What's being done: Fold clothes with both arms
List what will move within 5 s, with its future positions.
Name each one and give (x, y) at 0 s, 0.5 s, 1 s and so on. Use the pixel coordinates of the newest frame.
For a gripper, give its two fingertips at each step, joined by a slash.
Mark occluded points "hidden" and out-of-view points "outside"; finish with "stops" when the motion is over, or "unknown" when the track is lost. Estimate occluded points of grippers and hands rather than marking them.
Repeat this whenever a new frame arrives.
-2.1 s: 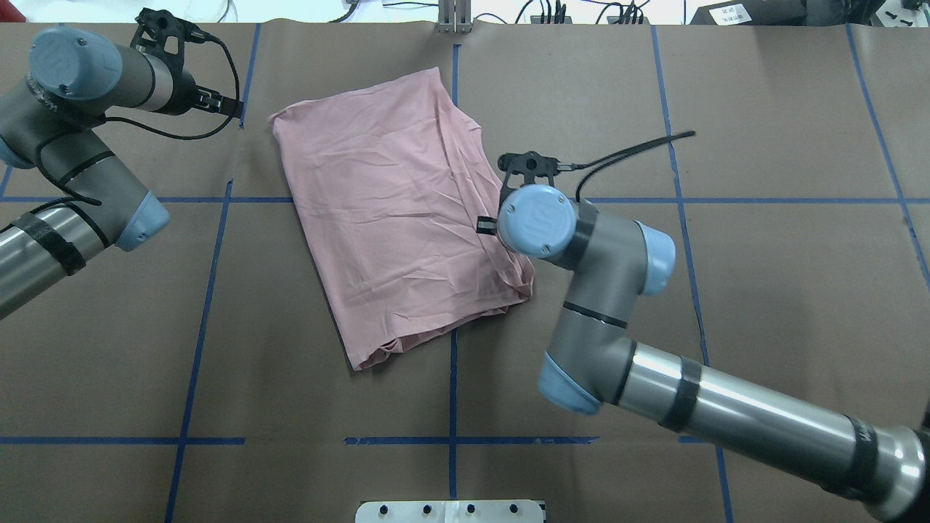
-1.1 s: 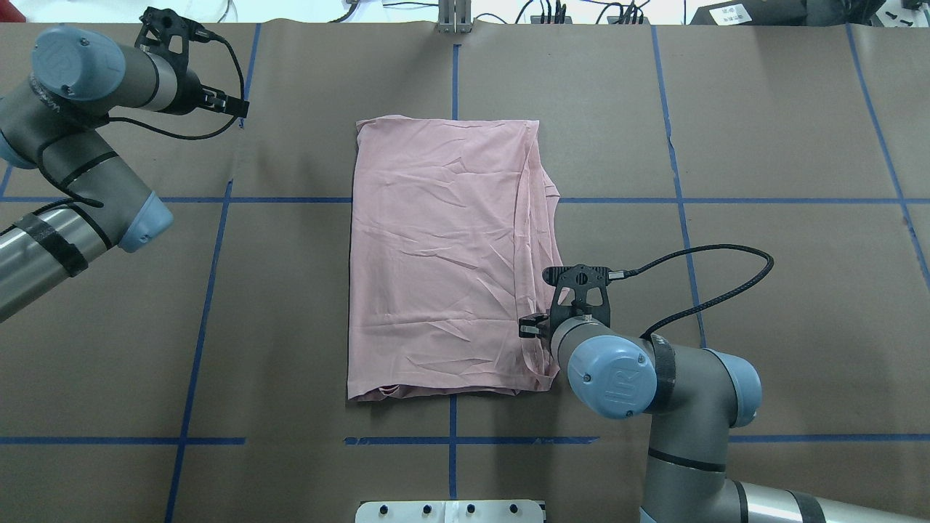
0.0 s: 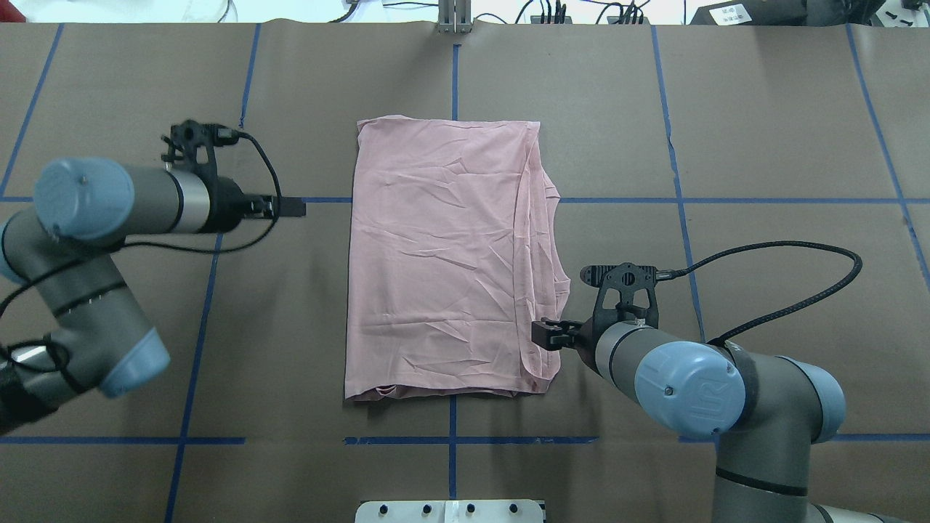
robot's left gripper: (258, 205)/(304, 207) (298, 301)/(345, 289) (316, 324)/(349, 309) (324, 355)/(357, 340) (344, 398)/(372, 385) (353, 398)/(370, 390) (348, 392)/(370, 382) (351, 389)/(364, 383) (357, 388)/(358, 388) stops
robot's right gripper: (545, 324)/(601, 324) (545, 324)/(601, 324) (544, 325)/(601, 324) (546, 325)/(602, 325) (546, 325)/(602, 325) (545, 325)/(602, 325) (545, 325)/(602, 325) (545, 327)/(601, 326) (530, 342)/(582, 347) (505, 360)/(548, 371) (492, 358)/(536, 372)

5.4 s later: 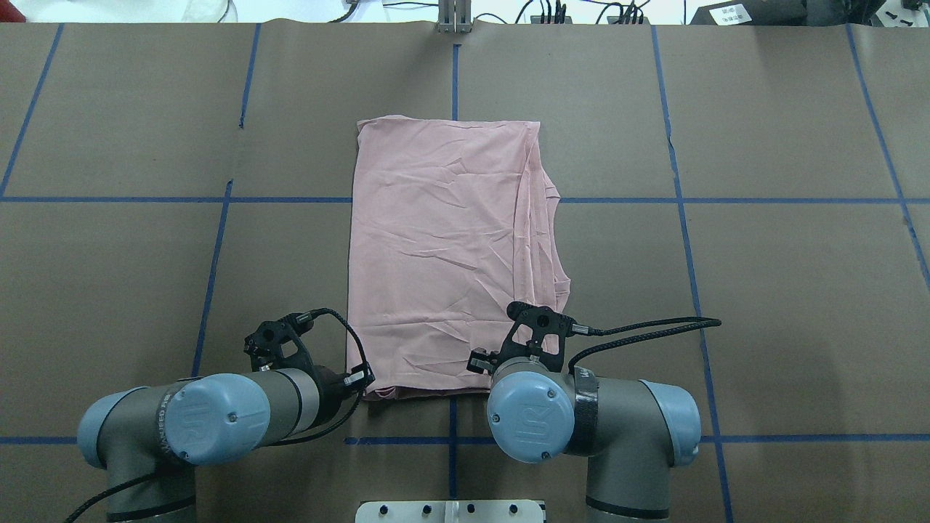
pink shirt: (450, 257) (450, 257) (450, 257) (450, 257) (449, 262) (444, 305) (444, 331) (445, 315) (444, 305) (444, 297) (443, 289)
robot's left gripper: (360, 383)/(360, 383) (360, 384)/(361, 383) (360, 383)/(361, 383) (360, 384)/(361, 383) (361, 381)/(362, 381) (331, 410)/(332, 409) (321, 405)/(322, 405) (341, 308)/(342, 307) (341, 253)/(342, 252) (302, 195)/(322, 195) (273, 184)/(326, 189)
robot's right gripper: (496, 358)/(536, 371) (499, 360)/(536, 372) (498, 360)/(520, 369) (499, 361)/(500, 362) (500, 358)/(501, 359) (536, 377)/(537, 377) (545, 381)/(546, 381) (514, 299)/(515, 299) (499, 253)/(500, 254) (497, 212)/(515, 215) (471, 201)/(523, 208)

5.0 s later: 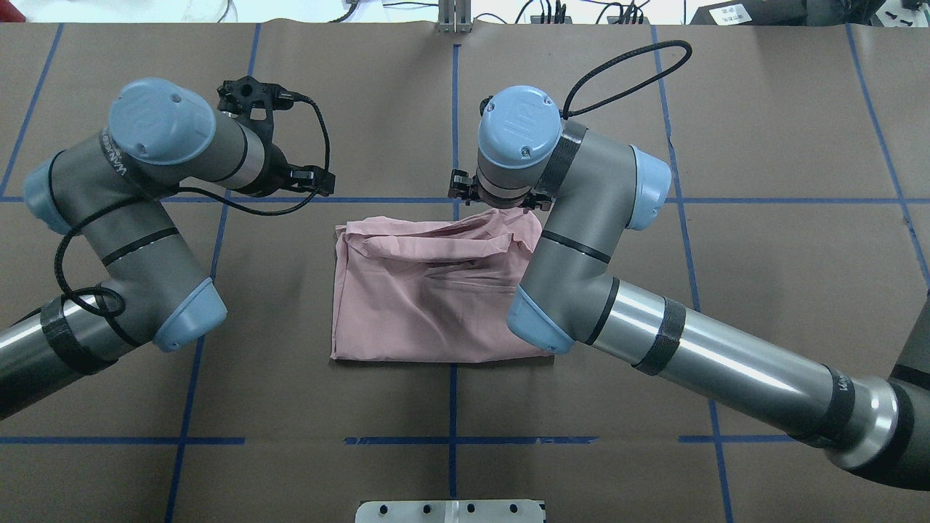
robot's left gripper: (273, 184)/(326, 189) (257, 174)/(313, 182) (165, 140)/(224, 159) (16, 146)/(75, 168) outside outside outside stops
robot's right gripper: (473, 202)/(522, 208) (506, 191)/(564, 193) (641, 156)/(703, 148) (833, 186)/(894, 173) outside outside outside stops

